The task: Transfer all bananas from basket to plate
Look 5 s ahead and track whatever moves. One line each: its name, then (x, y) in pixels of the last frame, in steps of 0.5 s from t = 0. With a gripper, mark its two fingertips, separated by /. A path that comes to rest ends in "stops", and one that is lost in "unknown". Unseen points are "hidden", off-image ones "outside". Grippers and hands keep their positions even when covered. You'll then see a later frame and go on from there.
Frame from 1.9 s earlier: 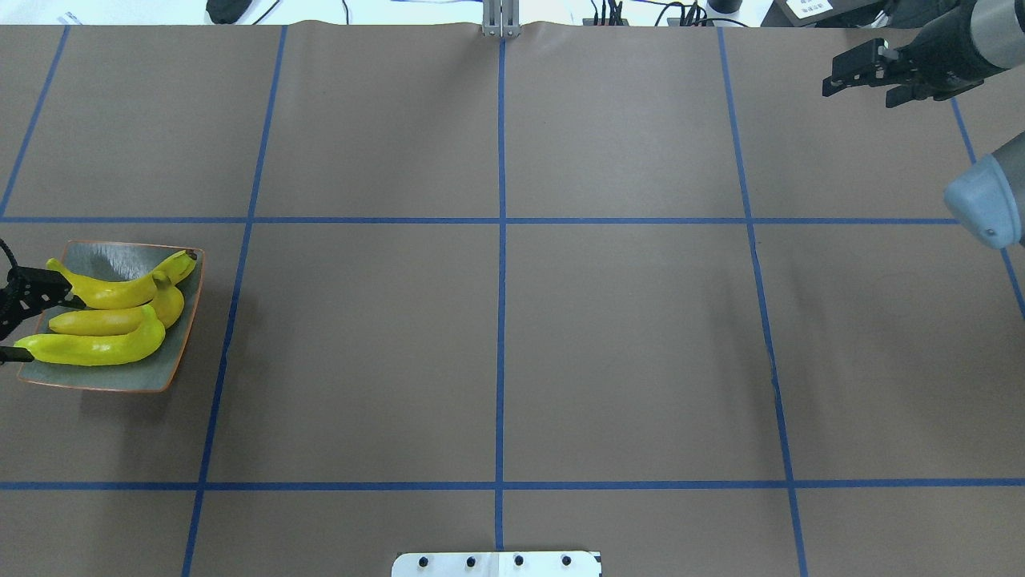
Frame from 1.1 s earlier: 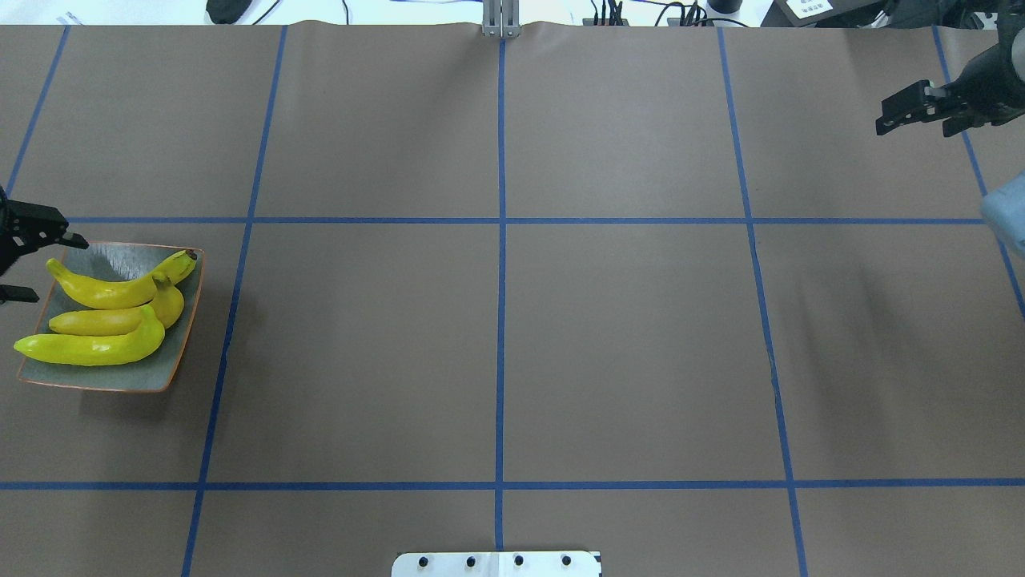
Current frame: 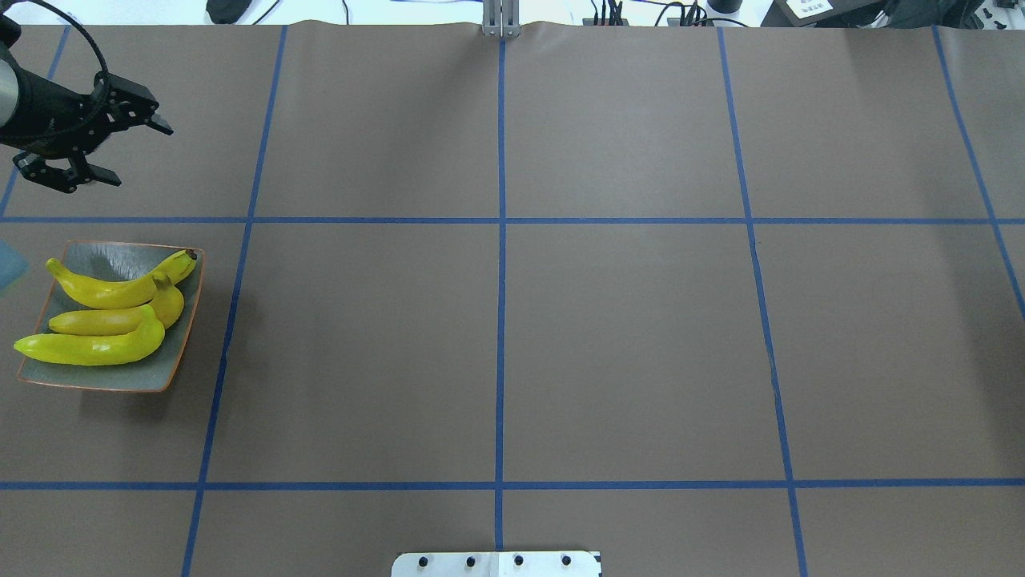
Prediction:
robot's left gripper: (119, 178)/(167, 133) (136, 165)/(184, 119) (147, 157)/(195, 112) (148, 157)/(196, 111) (150, 158)/(198, 113) (152, 158)/(200, 114) (153, 159)/(201, 114) (154, 160)/(203, 116) stops

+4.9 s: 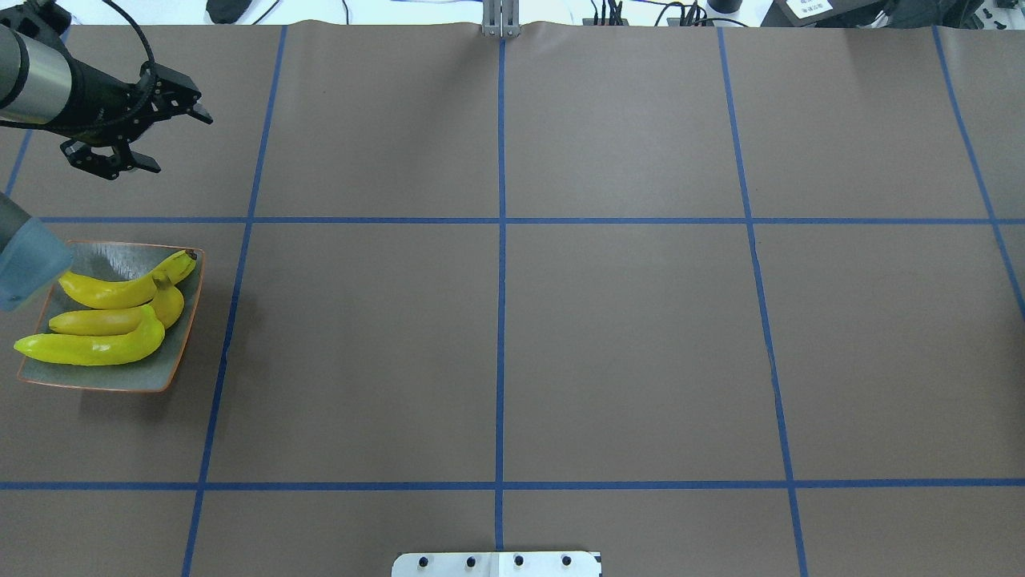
yellow banana: hidden hidden (866, 77) (773, 105) (697, 138) (626, 171) (597, 185) (590, 194) (582, 206) (574, 217) (573, 227)
robot's left gripper: (159, 165)/(208, 121) (161, 166)/(209, 123) (188, 145)/(236, 102) (287, 134)/(332, 88) (361, 132)/(391, 71) (425, 156)/(451, 90) (483, 189)/(512, 122) (511, 195)/(539, 123) (531, 211)/(560, 140) (539, 215)/(568, 144) (540, 220)/(568, 150)
robot's right gripper: outside outside (957, 45)/(985, 43) (743, 101)/(769, 103) (646, 138)/(674, 147) (603, 163)/(631, 169) (572, 179)/(601, 183) (565, 187)/(594, 190) (561, 192)/(590, 195) (549, 209)/(578, 211) (548, 218)/(577, 219)

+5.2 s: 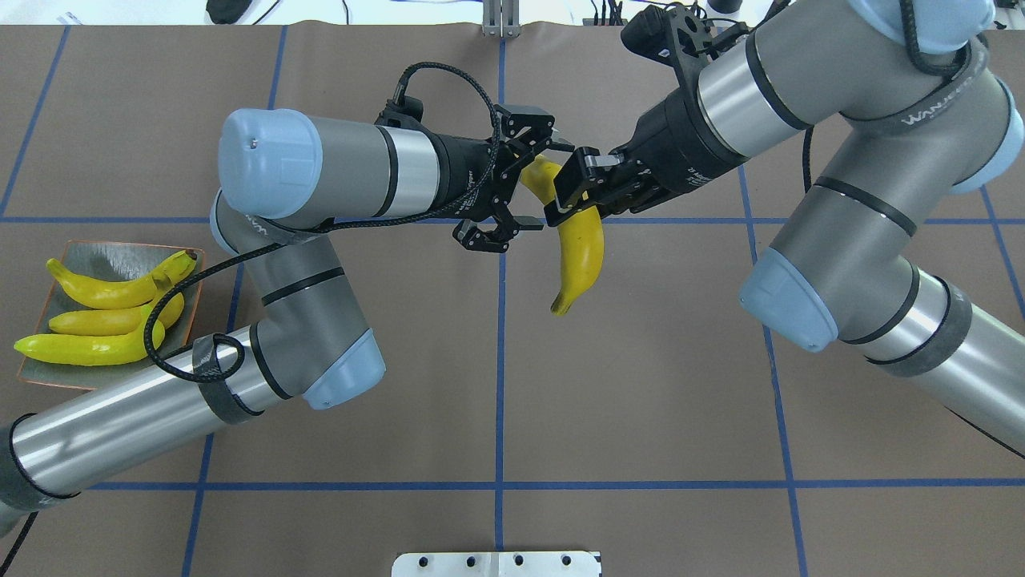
yellow banana: (575, 228) (578, 229) (582, 232) (585, 234) (586, 234) (582, 236) (566, 236) (471, 203) (373, 170) (232, 165) (130, 207)
robot's left gripper: (539, 220)/(567, 150) (542, 218)/(570, 150) (549, 215)/(574, 152) (559, 201)/(571, 169) (560, 201)/(571, 170) (557, 203)/(568, 173) (540, 203)/(550, 175) (477, 156)/(487, 129) (370, 125)/(385, 102) (223, 129)/(241, 110) (106, 168)/(126, 151)
robot's right gripper: (549, 219)/(579, 220) (552, 220)/(582, 222) (556, 222)/(585, 224) (558, 224)/(588, 225) (557, 222)/(603, 225) (554, 215)/(616, 223) (626, 157)/(685, 177) (737, 82)/(792, 110) (808, 86)/(871, 87) (846, 120)/(912, 109) (847, 126)/(912, 115)

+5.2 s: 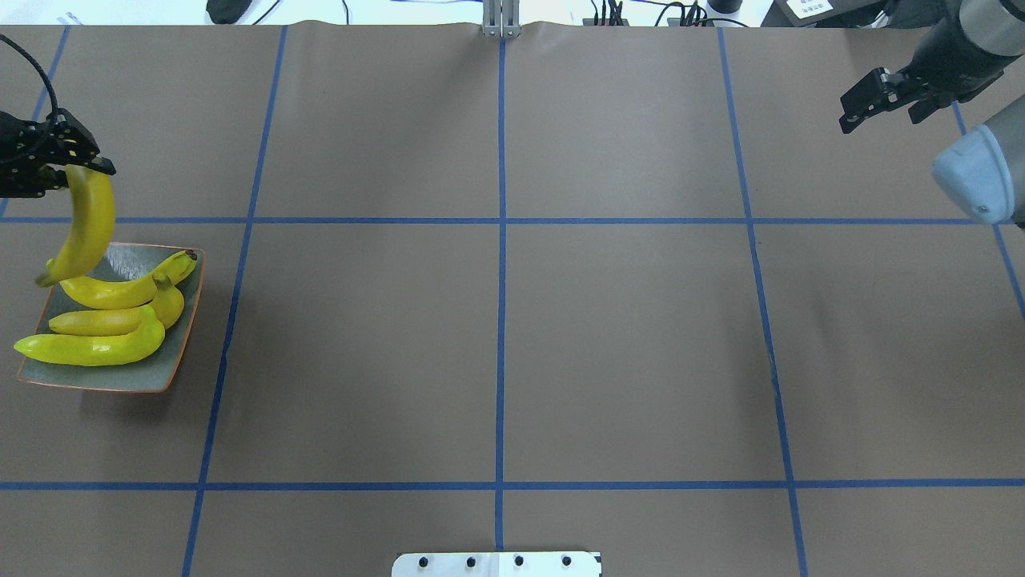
yellow banana: (88, 226) (96, 247) (108, 288) (103, 304) stops
robot's left gripper: (91, 184)/(112, 168) (96, 204)/(117, 190) (122, 249)/(144, 237) (110, 266)/(133, 255) (96, 269)/(139, 248) (90, 265)/(145, 238) (41, 211)/(100, 188) outside/(2, 149) outside outside outside
robot's right gripper: (845, 128)/(909, 118) (844, 131)/(908, 122) (845, 132)/(908, 123) (844, 131)/(908, 122) (845, 132)/(908, 123) (844, 131)/(908, 122) (868, 127)/(931, 118) (977, 133)/outside outside outside outside

